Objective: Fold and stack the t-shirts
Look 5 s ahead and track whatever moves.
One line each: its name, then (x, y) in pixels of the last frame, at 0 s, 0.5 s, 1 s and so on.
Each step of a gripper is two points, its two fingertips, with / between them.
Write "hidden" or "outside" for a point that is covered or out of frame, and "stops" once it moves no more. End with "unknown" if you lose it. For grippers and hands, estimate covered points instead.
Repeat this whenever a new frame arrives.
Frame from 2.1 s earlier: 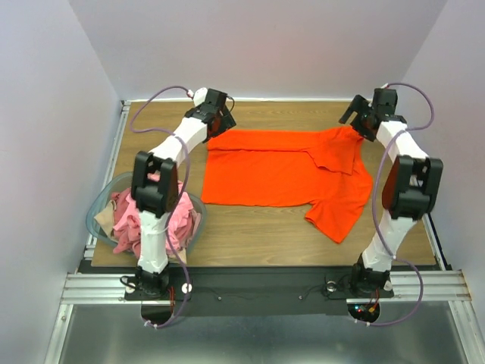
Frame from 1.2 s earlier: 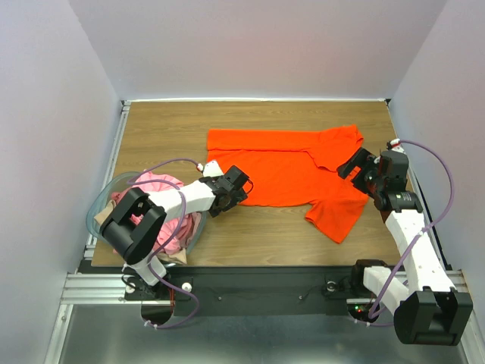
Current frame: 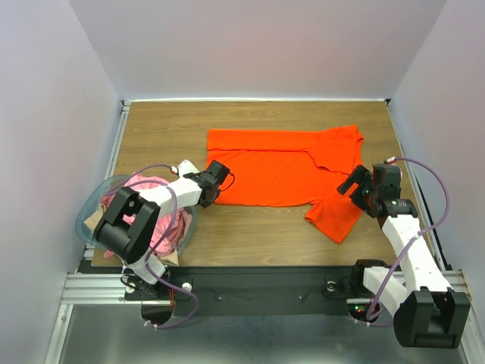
orange t-shirt: (296, 174) (295, 174) (295, 175) (294, 175) (294, 174) (292, 172) (292, 165) (294, 159) (292, 158) (289, 157) (287, 156)
robot's left gripper: (206, 199)/(210, 194) (208, 199)/(208, 199) (208, 198)/(208, 198) (207, 199)/(207, 199) (207, 199)/(207, 199) (211, 192)/(211, 192) (210, 177)/(210, 177) (209, 161)/(209, 161) (208, 155)/(208, 155) (209, 152)/(209, 152) (197, 161)/(215, 146)
robot's right gripper: (339, 188)/(359, 203) (335, 204)/(354, 221) (329, 231)/(347, 249) (332, 232)/(339, 240) (337, 233)/(337, 233) (343, 210)/(343, 210) (346, 180)/(346, 180) (349, 157)/(349, 157) (349, 147)/(349, 147) (343, 138)/(343, 138) (326, 132)/(345, 144)

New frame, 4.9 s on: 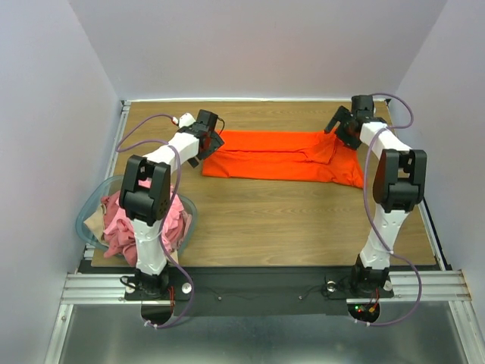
orange t-shirt: (287, 156) (287, 156) (286, 156) (284, 156) (283, 155) (285, 155) (282, 153) (274, 167) (269, 189) stops
robot's left gripper: (198, 161)/(216, 146) (184, 167)/(203, 150) (181, 175)/(201, 158) (181, 176)/(201, 159) (181, 176)/(201, 159) (214, 146)/(235, 134) (228, 160)/(248, 151) (264, 209)/(283, 200) (297, 237)/(318, 230) (287, 244)/(313, 241) (236, 265)/(261, 259)
robot's right gripper: (327, 132)/(345, 144) (321, 140)/(339, 154) (313, 148)/(330, 161) (307, 137)/(324, 149) (298, 116)/(314, 129) (315, 143)/(334, 156) (320, 157)/(339, 169) (298, 128)/(316, 135) (257, 125)/(274, 129) (272, 111)/(291, 116) (299, 192)/(319, 201)

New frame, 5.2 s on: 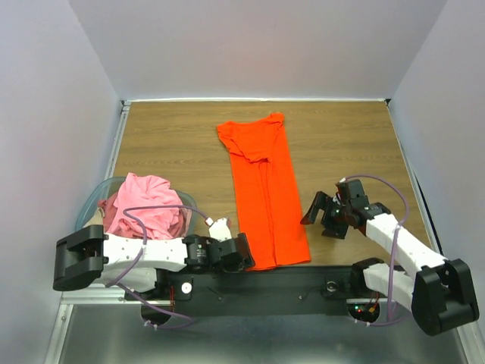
orange t-shirt: (267, 190) (267, 190) (267, 190) (267, 190) (265, 183) (263, 170) (261, 163) stops
robot's left gripper: (232, 270)/(256, 263) (248, 267)/(251, 266) (252, 267)/(252, 267) (252, 267)/(253, 267) (253, 253)/(254, 253) (250, 206)/(250, 205) (243, 177)/(244, 177) (239, 176)/(240, 176) (226, 177)/(246, 167) (230, 213)/(250, 204) (226, 227)/(246, 216)
robot's right gripper: (300, 223)/(320, 234) (298, 238)/(318, 249) (293, 256)/(309, 263) (302, 260)/(307, 262) (302, 238)/(302, 238) (292, 195)/(292, 195) (283, 163)/(284, 163) (285, 164)/(285, 164) (273, 158)/(295, 164) (271, 178)/(292, 181) (247, 172)/(266, 174)

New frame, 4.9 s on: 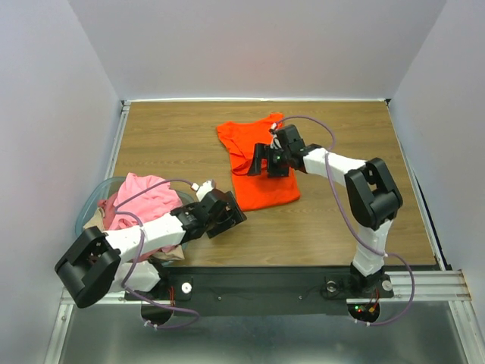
orange t-shirt: (261, 162) (261, 162) (261, 162) (260, 162) (260, 162) (264, 179) (264, 187) (259, 175) (257, 170) stops
robot's left gripper: (226, 227)/(246, 216) (224, 225)/(243, 213) (230, 218)/(248, 208) (234, 213)/(245, 206) (243, 209)/(243, 209) (254, 228)/(254, 228) (266, 238)/(266, 238) (247, 197)/(247, 197) (223, 170)/(223, 170) (212, 164)/(219, 160) (208, 168)/(227, 157)
robot's right gripper: (248, 174)/(267, 176) (244, 142)/(264, 144) (288, 180)/(310, 188) (290, 193)/(306, 200) (293, 198)/(299, 201) (304, 209)/(304, 209) (311, 207)/(311, 207) (299, 164)/(299, 164) (277, 138)/(277, 138) (263, 138)/(269, 140) (263, 144)/(285, 142)

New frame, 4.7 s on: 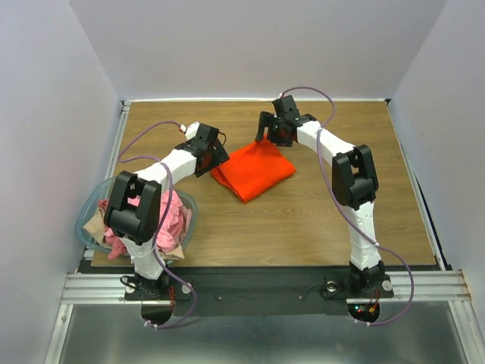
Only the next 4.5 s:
orange t-shirt: (254, 168) (254, 168) (254, 168) (271, 165) (308, 161) (352, 151) (361, 136) (361, 129) stops
robot's left gripper: (206, 169)/(225, 158) (210, 174)/(229, 163) (210, 182)/(230, 170) (208, 177)/(228, 165) (204, 182)/(224, 170) (202, 173)/(224, 162) (200, 169)/(222, 158) (196, 166)/(219, 155) (184, 186)/(205, 174) (183, 199)/(203, 186)
robot's right gripper: (257, 140)/(277, 143) (266, 150)/(287, 147) (268, 158)/(286, 154) (277, 158)/(279, 158) (328, 160)/(331, 160) (374, 151)/(376, 152) (381, 130)/(383, 131) (369, 125)/(391, 133) (330, 144)/(355, 151) (338, 182)/(359, 192)

